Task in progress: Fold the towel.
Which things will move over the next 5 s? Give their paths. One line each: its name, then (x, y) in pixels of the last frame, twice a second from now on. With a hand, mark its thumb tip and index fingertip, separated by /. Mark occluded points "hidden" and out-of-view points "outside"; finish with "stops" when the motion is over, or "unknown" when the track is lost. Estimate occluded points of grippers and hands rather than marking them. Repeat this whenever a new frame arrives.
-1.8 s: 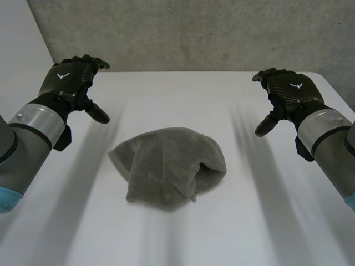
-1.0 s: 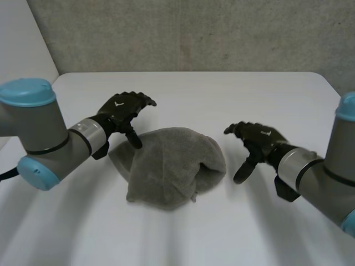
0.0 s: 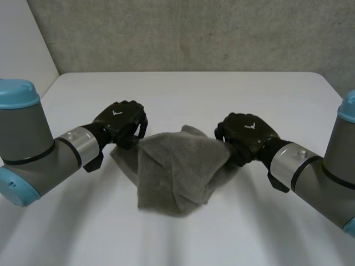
gray towel: (175, 167) (176, 170) (177, 171) (187, 68) (194, 120) (199, 151) stops
left hand: (135, 144)/(140, 138) (141, 158)/(152, 135) (150, 144)/(156, 137) (129, 42)/(136, 33) (127, 115)/(133, 108) (124, 158)/(130, 152) stops
right hand: (231, 159)/(218, 139) (240, 190)/(229, 152) (243, 178)/(233, 162) (251, 17)/(246, 6) (241, 119)/(228, 100) (239, 179)/(221, 155) (284, 177)/(270, 154) (311, 186)/(298, 163) (308, 190)/(293, 169) (300, 185)/(287, 166) (296, 180)/(286, 166)

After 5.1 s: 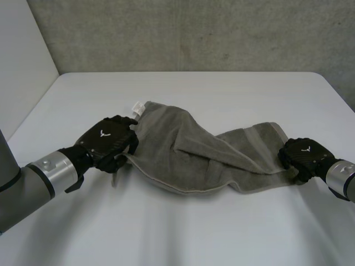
gray towel: (199, 151) (197, 150) (191, 152) (184, 155) (182, 157) (185, 157) (192, 129) (198, 56) (186, 109) (182, 130) (185, 132)
left hand: (125, 158)/(131, 152) (123, 154)/(130, 149) (105, 119)/(110, 113) (99, 117)/(104, 111) (103, 129)/(108, 124) (103, 130)/(109, 125) (101, 130)/(106, 124) outside (97, 120)/(101, 114) (93, 129)/(97, 123) (81, 132)/(85, 125)
right hand: (296, 180)/(286, 167) (293, 145)/(287, 135) (291, 127)/(286, 119) (286, 149)/(272, 139) (277, 164)/(261, 152) (279, 152)/(269, 142) (294, 107)/(286, 98) (301, 29)/(295, 19) (278, 118)/(272, 108) (276, 141)/(270, 132) (303, 126)/(297, 115)

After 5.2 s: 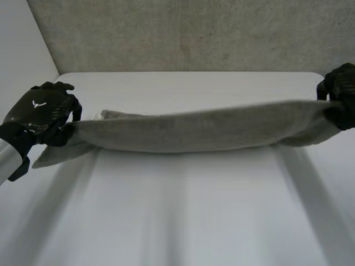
gray towel: (187, 133) (189, 153) (197, 147) (201, 146) (202, 146) (202, 147) (215, 148) (227, 149) (211, 150) (194, 152) (191, 152)
left hand: (72, 129)/(76, 121) (98, 127)/(104, 120) (118, 123)/(124, 115) (128, 122)/(135, 112) (121, 141)/(134, 115) (110, 166)/(130, 119) (106, 160)/(125, 112) (101, 155)/(119, 106) (102, 149)/(118, 98) (103, 143)/(117, 91) (136, 148)/(148, 106)
right hand: (327, 113)/(322, 100) (302, 136)/(292, 123) (297, 132)/(288, 115) (295, 132)/(287, 116) (300, 156)/(289, 135) (308, 186)/(291, 158) (331, 150)/(320, 128) (354, 115)/(349, 99) (277, 127)/(261, 99) (199, 138)/(173, 100) (224, 165)/(201, 119)

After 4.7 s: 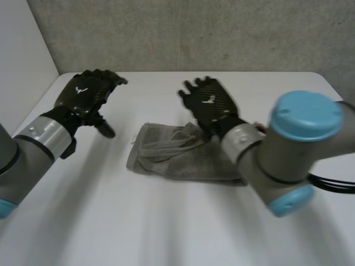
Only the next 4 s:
gray towel: (191, 152) (191, 152) (191, 151) (191, 150) (191, 151) (193, 152) (202, 155) (211, 157) (218, 160)
left hand: (112, 136)/(126, 83) (152, 156)/(163, 121) (165, 158)/(172, 135) (162, 149)/(166, 128) (162, 146)/(169, 129) (160, 147)/(171, 132) (148, 144)/(156, 126) (136, 141)/(142, 119) (127, 139)/(130, 114)
right hand: (205, 139)/(181, 93) (237, 181)/(214, 137) (243, 186)/(226, 155) (240, 179)/(225, 157) (240, 181)/(225, 158) (243, 180)/(229, 158) (258, 177)/(244, 156) (272, 175)/(259, 155) (284, 172)/(271, 154)

